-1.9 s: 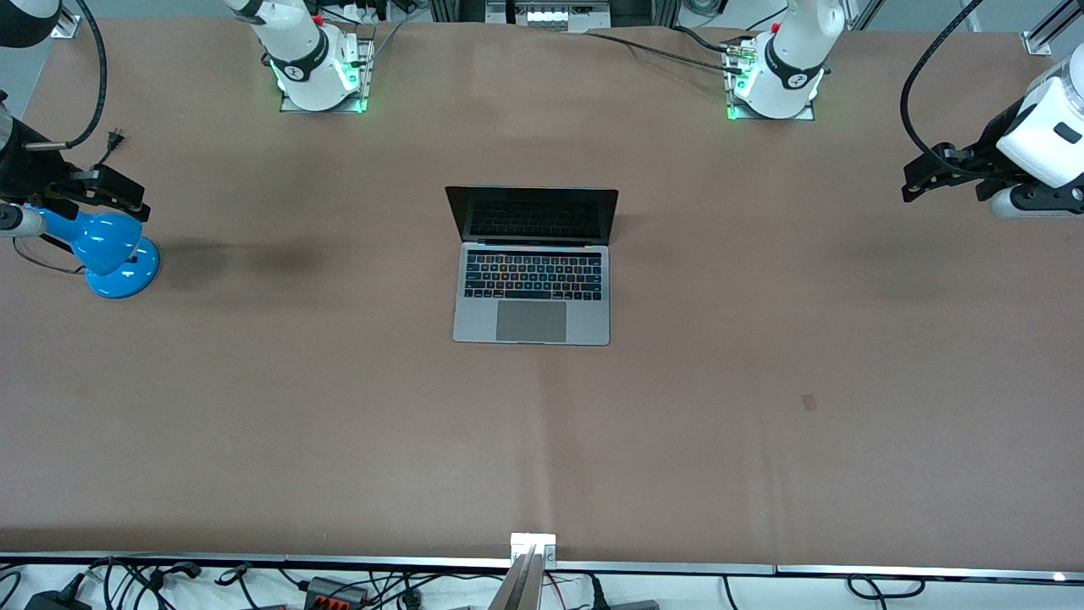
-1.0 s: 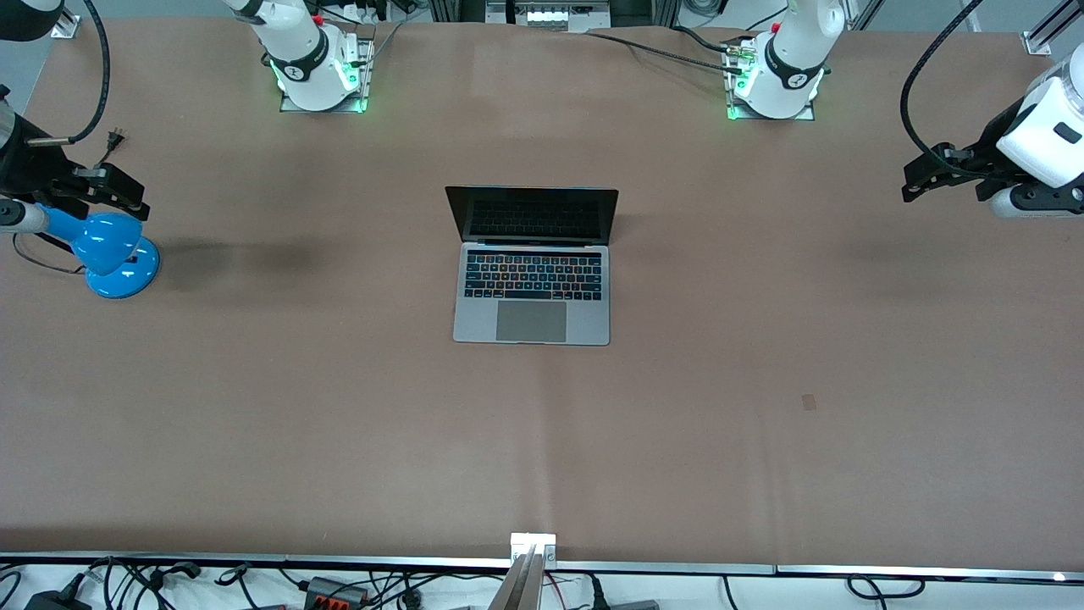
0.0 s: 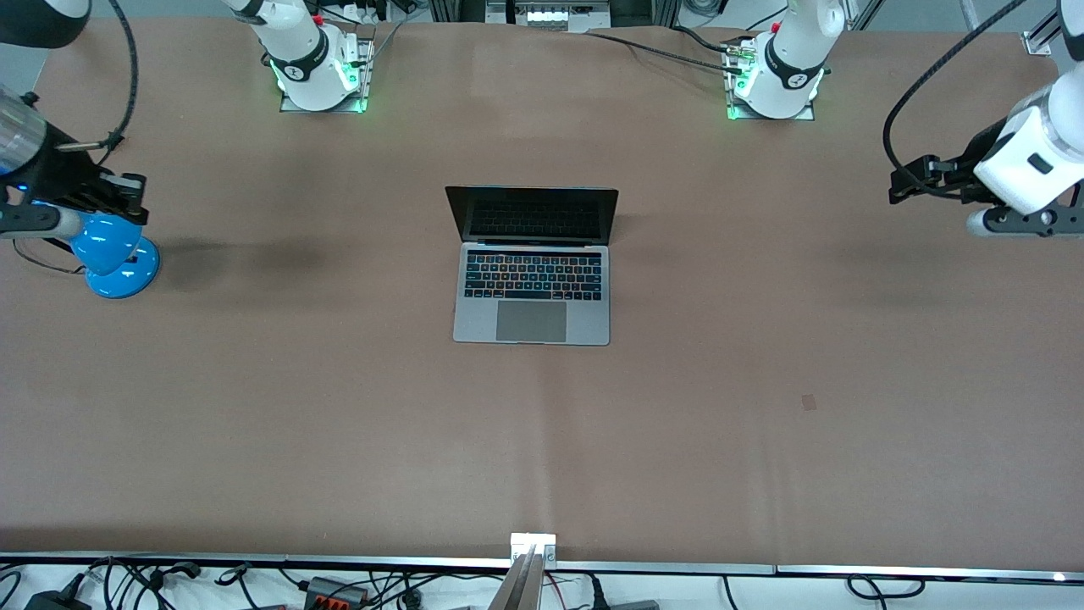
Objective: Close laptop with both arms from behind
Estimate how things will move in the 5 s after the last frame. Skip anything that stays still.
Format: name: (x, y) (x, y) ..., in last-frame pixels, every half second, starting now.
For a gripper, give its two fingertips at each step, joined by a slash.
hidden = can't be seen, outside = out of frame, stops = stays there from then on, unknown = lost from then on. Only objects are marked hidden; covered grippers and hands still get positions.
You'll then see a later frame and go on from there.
silver laptop: (532, 264) (532, 264) (532, 264) (532, 264) (532, 264) (532, 264) (532, 265) (532, 266) (532, 267) (532, 277) (532, 292)
robot's left gripper: (893, 197)/(959, 197) (884, 193)/(913, 197) (853, 174)/(854, 174) (770, 153)/(770, 154) (698, 138)/(699, 138) (640, 122)/(640, 123) (603, 131)/(604, 131) (581, 143)/(582, 143) (577, 176)/(577, 177) (584, 196)/(585, 196) (588, 233)/(589, 233)
robot's right gripper: (142, 219)/(143, 219) (202, 215)/(202, 215) (266, 202)/(266, 201) (332, 181)/(332, 181) (375, 161)/(376, 161) (424, 153)/(424, 153) (455, 161)/(455, 160) (458, 173)/(458, 172) (462, 184)/(463, 184) (463, 204)/(464, 204) (465, 236)/(466, 236)

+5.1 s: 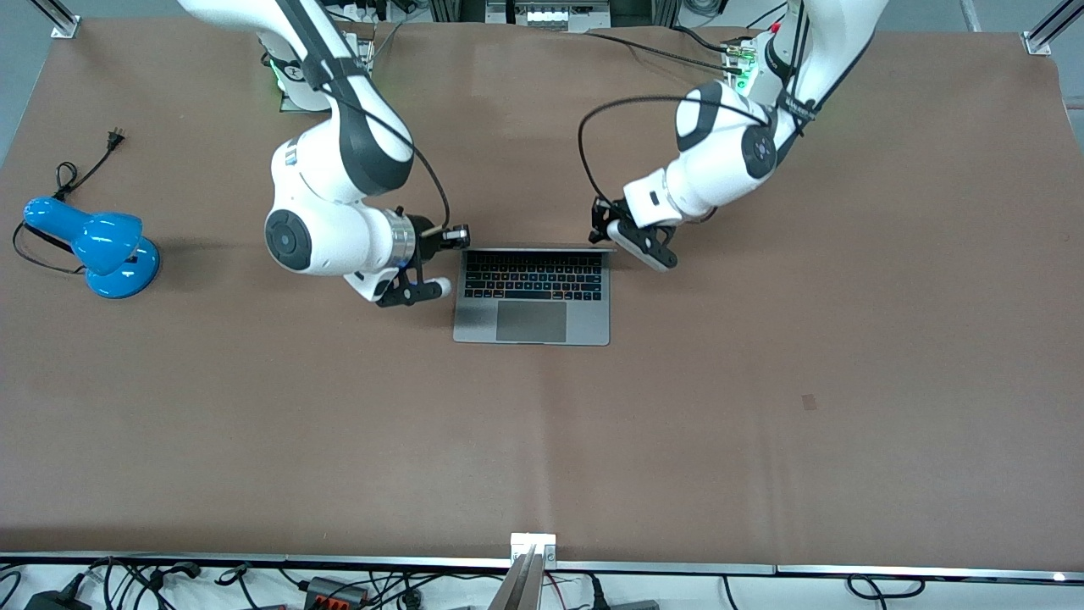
robot's left gripper: (589, 239)/(590, 239) (592, 268)/(592, 269) (593, 298)/(593, 298) (586, 316)/(587, 316) (582, 321)/(582, 321) (588, 323)/(588, 323) (626, 308)/(627, 308) (697, 287)/(698, 287) (751, 274)/(754, 275) (772, 252)/(806, 263) (781, 238)/(847, 255)
robot's right gripper: (464, 241)/(464, 241) (464, 279)/(464, 279) (470, 303)/(471, 303) (472, 313)/(473, 313) (473, 314)/(473, 314) (476, 316)/(477, 316) (448, 328)/(449, 328) (390, 316)/(391, 316) (318, 303)/(338, 301) (249, 295)/(306, 294) (177, 292)/(241, 294)

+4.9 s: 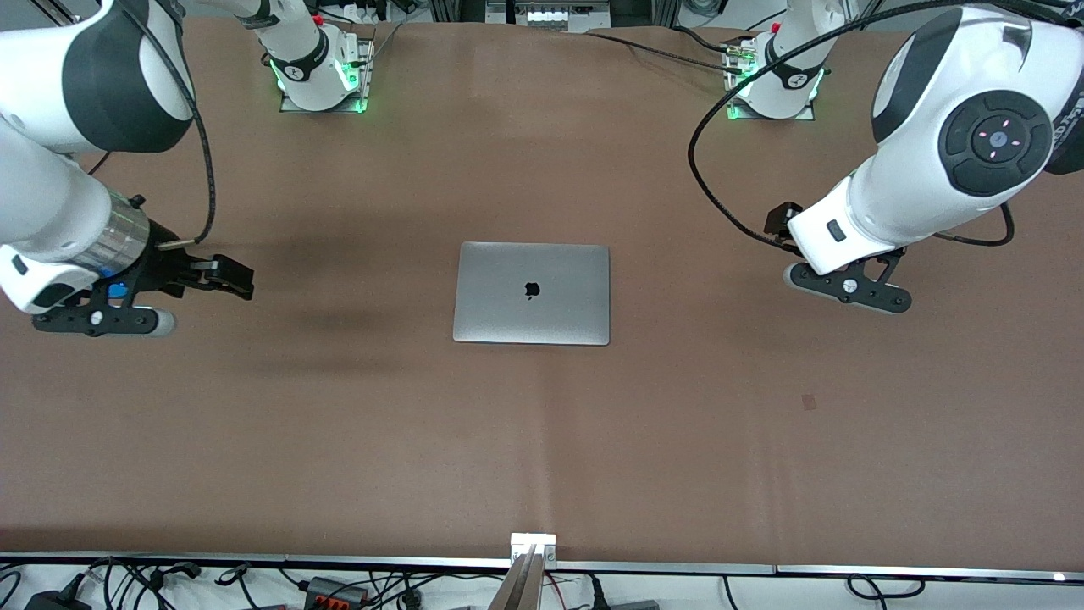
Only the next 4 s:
robot's left gripper: (780, 238)/(844, 255) (835, 250)/(906, 262) (879, 250)/(951, 255) (907, 198)/(980, 197) stops
robot's right gripper: (183, 291)/(246, 293) (149, 292)/(213, 298) (103, 293)/(166, 301) (70, 281)/(135, 289) (66, 274)/(133, 281) (72, 248)/(139, 254) (84, 214)/(149, 217) stops

